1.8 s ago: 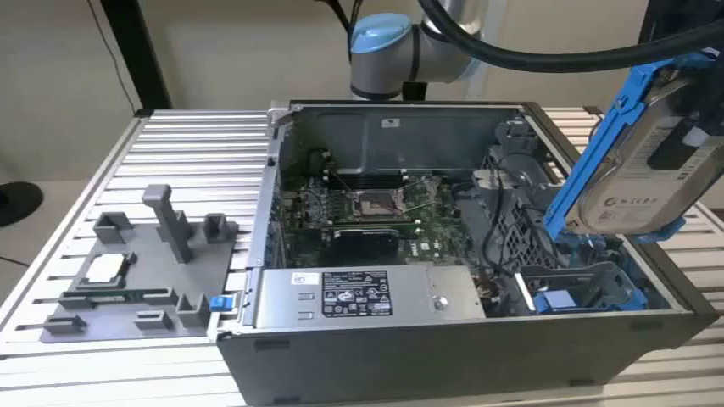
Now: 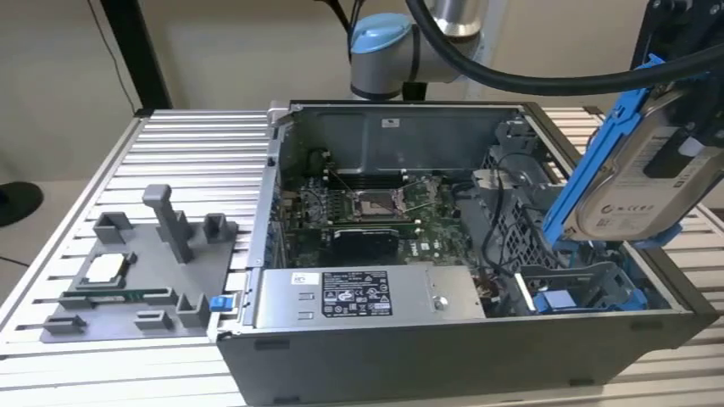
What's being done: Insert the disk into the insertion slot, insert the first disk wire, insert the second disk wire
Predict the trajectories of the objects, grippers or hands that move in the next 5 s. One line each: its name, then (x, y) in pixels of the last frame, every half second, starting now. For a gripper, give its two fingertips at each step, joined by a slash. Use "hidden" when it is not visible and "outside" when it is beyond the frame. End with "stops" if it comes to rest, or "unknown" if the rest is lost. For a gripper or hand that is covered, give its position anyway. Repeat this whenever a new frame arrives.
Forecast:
hard disk in blue caddy: (648, 163) (646, 167) (643, 170) (641, 174) (638, 178) (635, 181) (633, 184) (631, 186) (630, 188) stops
gripper: (645, 165)/(645, 165) (643, 170)/(643, 170) (641, 175)/(641, 175) (639, 179)/(639, 179) (637, 182)/(637, 182) (635, 185)/(635, 185) (633, 188)/(633, 188) (631, 190)/(631, 190) stops

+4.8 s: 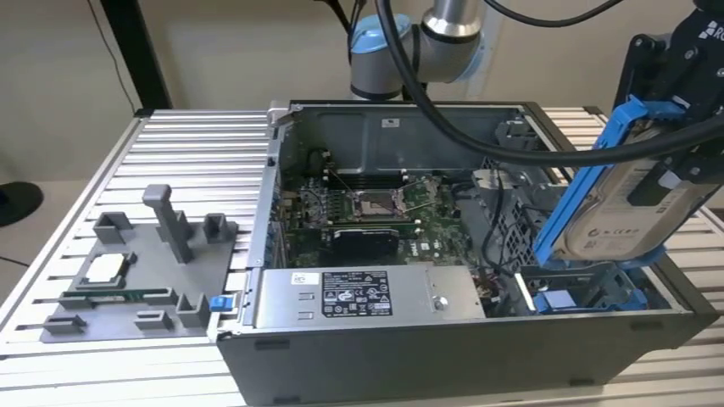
hard disk in blue caddy: (629, 190) (626, 195) (624, 200) (621, 205) (617, 210) (614, 215) (611, 219) (609, 223) (607, 226) stops
gripper: (629, 193)/(629, 193) (626, 197)/(626, 197) (624, 204)/(624, 204) (625, 208)/(625, 208) (619, 211)/(619, 211) (615, 215)/(615, 215) (613, 219)/(613, 219) (610, 223)/(610, 223) (607, 225)/(607, 225) stops

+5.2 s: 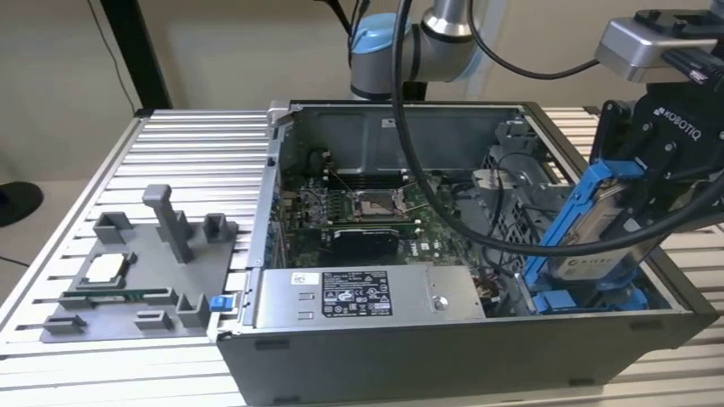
hard disk in blue caddy: (603, 232) (600, 235) (597, 239) (594, 243) (592, 247) (585, 256) (574, 271) (559, 293) (553, 304) stops
gripper: (603, 230)/(603, 230) (600, 232)/(600, 232) (597, 238)/(597, 238) (592, 244)/(592, 244) (589, 248)/(589, 248) (589, 248)/(589, 248) (575, 205)/(625, 275) (578, 199)/(629, 269) (581, 195)/(633, 265) (581, 191)/(634, 261) (573, 183)/(623, 250)

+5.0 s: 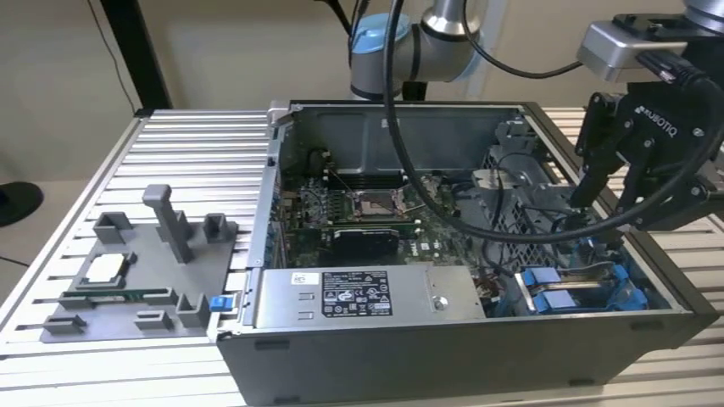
gripper: (573, 183)/(623, 250) (569, 184)/(617, 249) (561, 186)/(610, 252) (561, 189)/(609, 254) (562, 188)/(611, 254) (562, 187)/(611, 253) (565, 187)/(614, 253) (563, 187)/(611, 253) (558, 185)/(605, 251) (572, 223)/(572, 223) (571, 222)/(571, 222)

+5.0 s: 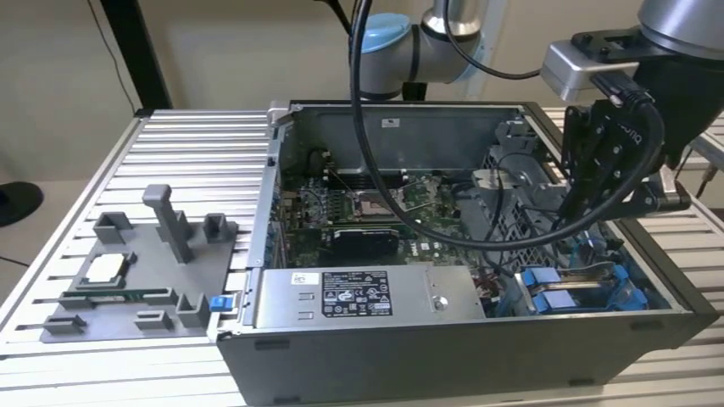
gripper: (571, 222)/(571, 222) (571, 222)/(571, 222) (575, 223)/(575, 223) (585, 225)/(585, 225) (589, 231)/(589, 231) (591, 238)/(591, 238) (591, 243)/(591, 243) (595, 246)/(595, 246) (596, 250)/(596, 250) (597, 253)/(597, 253) (595, 258)/(595, 258)

